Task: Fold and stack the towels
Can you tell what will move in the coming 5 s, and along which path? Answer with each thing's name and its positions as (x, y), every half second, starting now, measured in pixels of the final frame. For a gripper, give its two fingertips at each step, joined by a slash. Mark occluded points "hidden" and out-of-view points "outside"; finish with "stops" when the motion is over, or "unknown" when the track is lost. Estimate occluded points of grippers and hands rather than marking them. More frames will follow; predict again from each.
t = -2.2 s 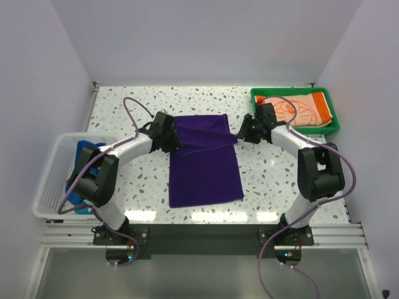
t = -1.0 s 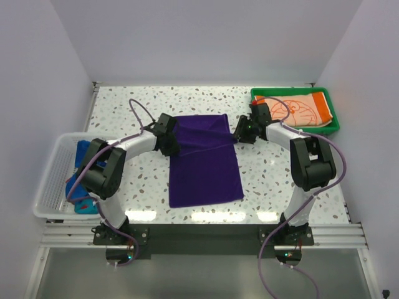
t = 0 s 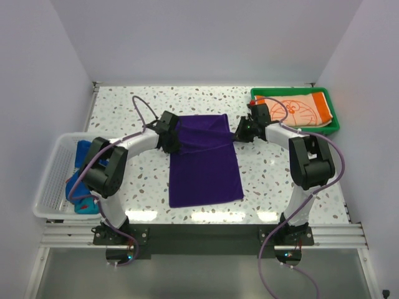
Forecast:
purple towel: (204, 162) (203, 158) (202, 147) (202, 141) (202, 143) (202, 151) (203, 161) (204, 165) (204, 167) (204, 170) (204, 170)
robot's left gripper: (178, 150)/(178, 150) (172, 129)/(172, 129) (161, 92)/(161, 92) (161, 78)/(161, 78) (159, 78)/(159, 78) (159, 95)/(159, 95) (162, 132)/(162, 132) (162, 140)/(162, 140) (162, 160)/(162, 160) (166, 192)/(166, 192) (167, 181)/(167, 181)
robot's right gripper: (232, 139)/(232, 139) (232, 126)/(232, 126) (231, 87)/(231, 87) (231, 77)/(231, 77) (229, 73)/(229, 73) (234, 100)/(234, 100) (241, 131)/(241, 131) (242, 142)/(242, 142) (243, 159)/(243, 159) (243, 185)/(243, 185) (242, 175)/(242, 175)

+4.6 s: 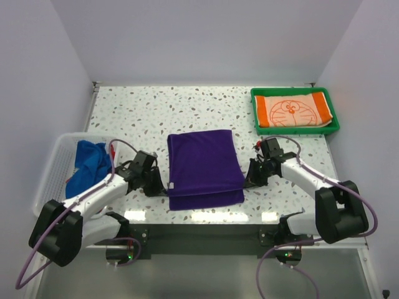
purple towel: (204, 171) (204, 170) (206, 179) (206, 181) (205, 176) (201, 160) (200, 158) (201, 159) (201, 159) (202, 162) (203, 165)
robot's left gripper: (167, 193)/(167, 193) (167, 177)/(167, 177) (167, 201)/(167, 201) (170, 211)/(170, 211) (169, 198)/(169, 198) (166, 173)/(166, 173) (160, 179)/(160, 179) (163, 176)/(163, 176) (164, 157)/(164, 157) (167, 195)/(167, 195) (167, 196)/(167, 196)
robot's right gripper: (243, 186)/(243, 186) (242, 171)/(242, 171) (246, 197)/(246, 197) (247, 201)/(247, 201) (244, 200)/(244, 200) (232, 183)/(232, 183) (234, 176)/(234, 176) (237, 176)/(237, 176) (239, 159)/(239, 159) (244, 185)/(244, 185) (243, 188)/(243, 188)

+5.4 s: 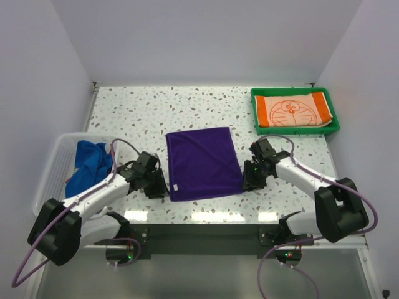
robot's left gripper: (164, 196)/(169, 194) (168, 187)/(172, 185) (171, 196)/(174, 195) (173, 198)/(176, 198) (176, 194)/(176, 194) (170, 199)/(170, 199) (167, 204)/(168, 204) (157, 187)/(171, 182) (158, 154)/(165, 152) (165, 144)/(170, 142) (163, 139)/(163, 139)
robot's right gripper: (241, 188)/(247, 189) (242, 176)/(249, 177) (240, 177)/(247, 178) (240, 178)/(247, 179) (240, 179)/(247, 179) (239, 179)/(246, 179) (240, 184)/(246, 184) (233, 163)/(239, 164) (227, 144)/(232, 144) stops

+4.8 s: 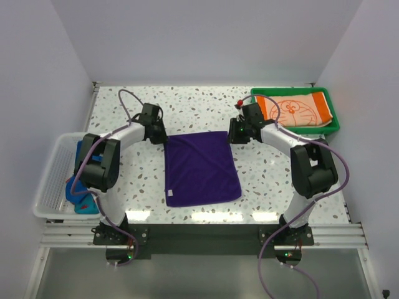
purple towel: (201, 169) (198, 168) (197, 167) (197, 167) (197, 167) (198, 168) (198, 168) (198, 168) (198, 167) (199, 134) (197, 111)
robot's left gripper: (167, 141)/(168, 141) (161, 137)/(161, 137) (147, 140)/(162, 139) (147, 126)/(164, 127) (155, 132)/(169, 135) (160, 133)/(170, 136) (163, 135)/(169, 137) (164, 135)/(167, 136) (166, 136)/(166, 136) (160, 107)/(160, 107) (150, 97)/(150, 97)
robot's right gripper: (226, 142)/(231, 142) (226, 141)/(231, 141) (221, 130)/(228, 128) (217, 131)/(224, 128) (217, 131)/(220, 130) (221, 133)/(221, 133) (221, 133)/(221, 133) (221, 133)/(221, 133) (222, 132)/(222, 132) (231, 100)/(231, 100) (244, 98)/(244, 98)

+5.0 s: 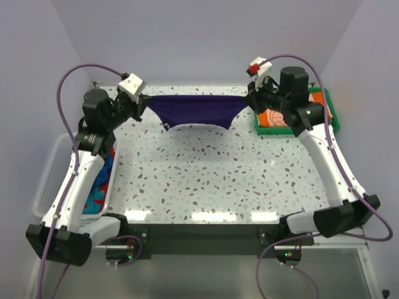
purple towel: (197, 111) (195, 148) (199, 145) (199, 149) (199, 158) (199, 160) stops
robot's left gripper: (150, 97)/(150, 97) (149, 104)/(149, 104) (165, 112)/(165, 112) (163, 118)/(163, 118) (161, 143)/(161, 143) (163, 157)/(163, 157) (165, 162)/(165, 162) (159, 166)/(169, 167) (168, 151)/(176, 151) (167, 177)/(170, 177) (162, 161)/(172, 160)
robot's right gripper: (244, 98)/(244, 98) (245, 113)/(245, 113) (231, 116)/(231, 116) (234, 124)/(234, 124) (235, 144)/(235, 144) (235, 158)/(235, 158) (232, 163)/(232, 163) (230, 176)/(235, 175) (223, 160)/(227, 159) (227, 175)/(230, 175) (229, 154)/(233, 154)

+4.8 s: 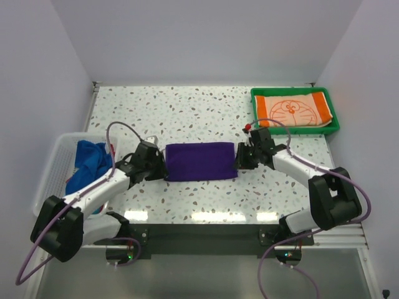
robot's left gripper: (160, 175)/(168, 173) (170, 150)/(176, 149) (166, 149)/(177, 148) (190, 137)/(210, 142) (225, 160)/(235, 167) (228, 165)/(238, 173) (227, 165)/(236, 172) (230, 168)/(230, 168) (221, 167)/(221, 167) (225, 163)/(225, 163) (229, 161)/(229, 161)
robot's right gripper: (232, 167)/(235, 167) (229, 142)/(231, 142) (233, 145)/(236, 146) (249, 142)/(268, 147) (256, 165)/(275, 172) (254, 165)/(273, 172) (253, 164)/(271, 171) (249, 163)/(266, 170) (238, 159)/(251, 169) (222, 154)/(232, 165) (217, 151)/(224, 159)

